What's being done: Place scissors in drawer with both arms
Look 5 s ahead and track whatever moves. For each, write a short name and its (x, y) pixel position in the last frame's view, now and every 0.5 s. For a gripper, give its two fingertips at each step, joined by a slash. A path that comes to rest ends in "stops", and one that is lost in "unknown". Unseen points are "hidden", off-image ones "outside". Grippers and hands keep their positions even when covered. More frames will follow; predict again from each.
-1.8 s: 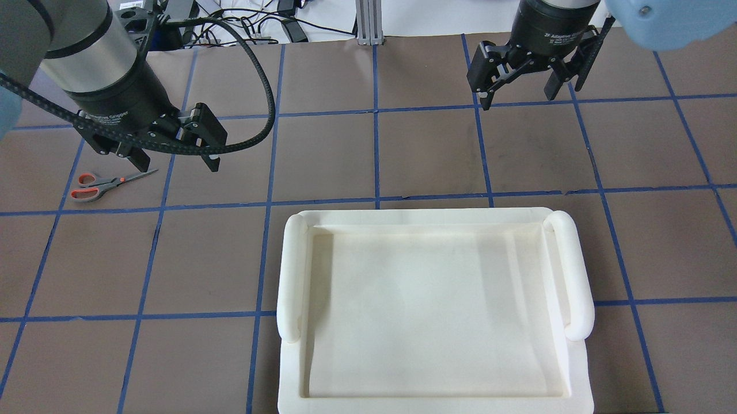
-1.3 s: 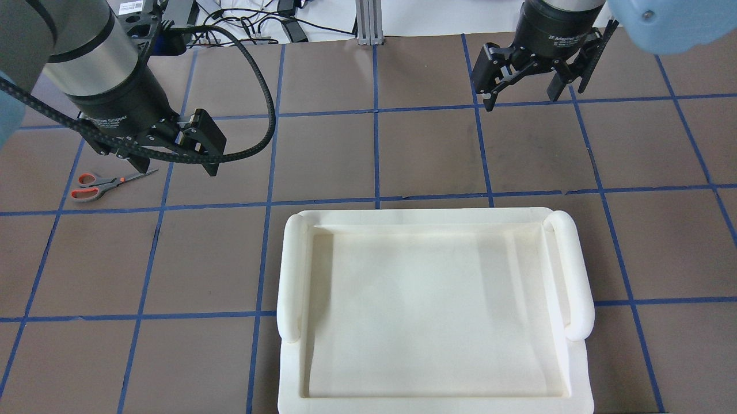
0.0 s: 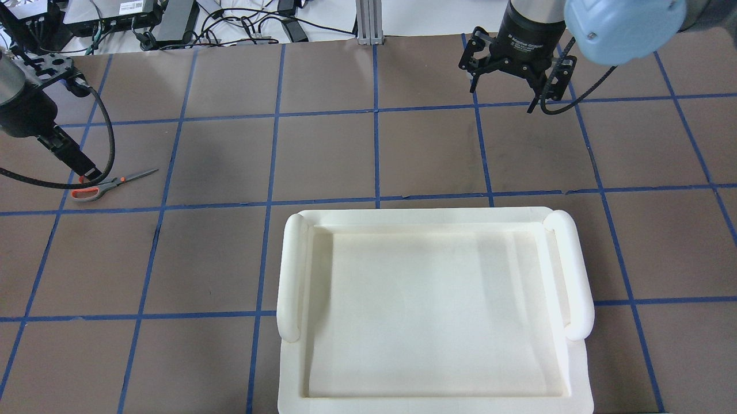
orange-handled scissors: (106, 184) (106, 184) (106, 184) (106, 184) (106, 184) (106, 184) (106, 183) (107, 182) (104, 177) (99, 171) (100, 152)
robot's left gripper: (76, 154)/(100, 179) (77, 149)/(85, 182) (86, 155)/(87, 188) (99, 163)/(99, 190) (107, 167)/(106, 193) (111, 170)/(110, 196) (114, 171)/(113, 195) (116, 176)/(115, 193) (115, 177)/(114, 188) (109, 166)/(108, 178) (106, 151)/(105, 164)
robot's right gripper: (476, 90)/(527, 109) (450, 105)/(485, 137) (429, 131)/(450, 165) (420, 153)/(431, 188) (411, 169)/(415, 203) (412, 184)/(415, 216) (410, 190)/(413, 222) (411, 197)/(414, 227) (411, 202)/(414, 232) (410, 208)/(414, 236) (408, 210)/(413, 238)

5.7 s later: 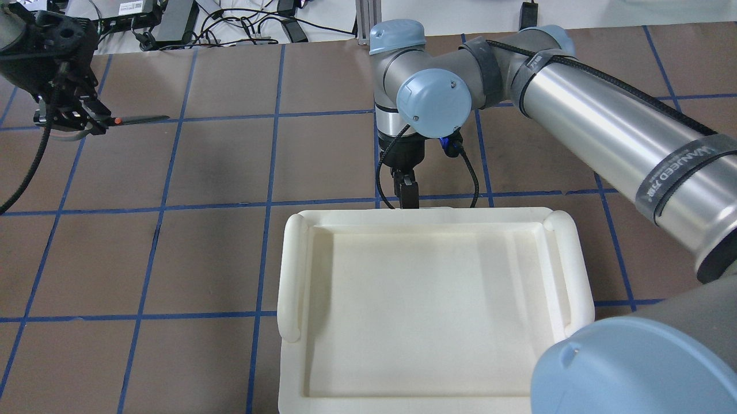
orange-handled scissors: (101, 123) (152, 121) (184, 124) (186, 126) (188, 127) (189, 127) stops
wooden drawer with white handle: hidden (408, 248) (407, 241) (409, 232) (409, 225) (410, 219) (410, 213) (409, 209) (408, 205) (409, 201) (411, 199)
robot's left gripper: (109, 119)/(105, 135) (163, 115)/(159, 131) (194, 119)/(191, 134) (197, 122)/(193, 138) (198, 122)/(194, 138) (198, 122)/(195, 138) stops
robot's right gripper: (402, 196)/(409, 225) (395, 177)/(405, 208) (391, 165)/(402, 197) (389, 153)/(404, 185) (390, 147)/(407, 178) (388, 140)/(405, 170) (387, 134)/(404, 165) (385, 131)/(402, 161) (384, 128)/(401, 158) (387, 123)/(403, 153) (391, 121)/(408, 151)

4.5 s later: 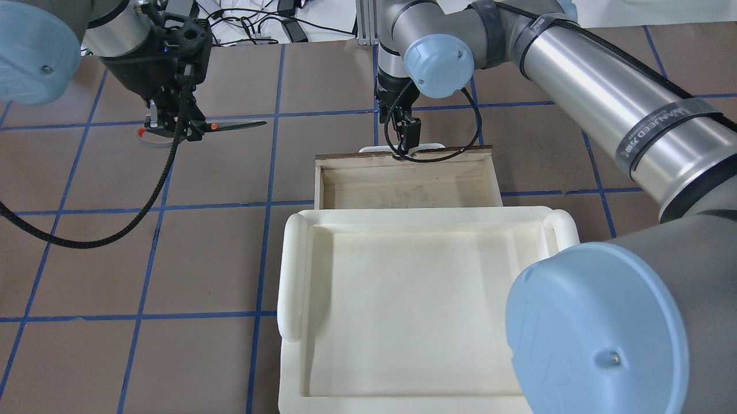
orange-handled scissors: (193, 129) (193, 130) (195, 132) (195, 132) (198, 133) (227, 137) (308, 156) (357, 174) (375, 183) (378, 193) (382, 202)
robot's left gripper: (202, 125)/(199, 141) (202, 126)/(199, 141) (203, 128)/(200, 144) (203, 129)/(200, 144) (203, 128)/(200, 144) (233, 131)/(230, 147) (319, 153)/(318, 169) (364, 170)/(364, 185) (382, 183)/(382, 197) (389, 194)/(389, 208) (388, 200)/(388, 220)
robot's right gripper: (387, 123)/(403, 153) (391, 121)/(408, 151) (395, 118)/(412, 148) (399, 111)/(416, 141) (405, 91)/(424, 123) (429, 67)/(470, 93) (473, 58)/(531, 64) (489, 57)/(548, 54) (508, 56)/(567, 50) (513, 58)/(572, 52) (517, 70)/(577, 62)

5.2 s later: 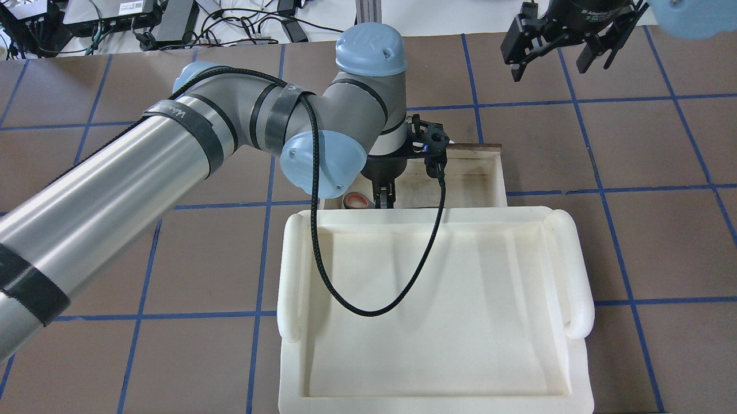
robot's left gripper: (388, 200)/(388, 222) (384, 160)/(387, 201) (312, 100)/(331, 139) (185, 99)/(225, 123) (164, 131)/(220, 134) (172, 150)/(229, 145) (175, 163)/(231, 158) (175, 165)/(232, 159) (172, 166)/(230, 160) (184, 168)/(243, 162) (183, 167)/(243, 163)
robot's right gripper: (517, 76)/(577, 68) (515, 90)/(576, 83) (505, 99)/(565, 91) (506, 103)/(566, 95) stops

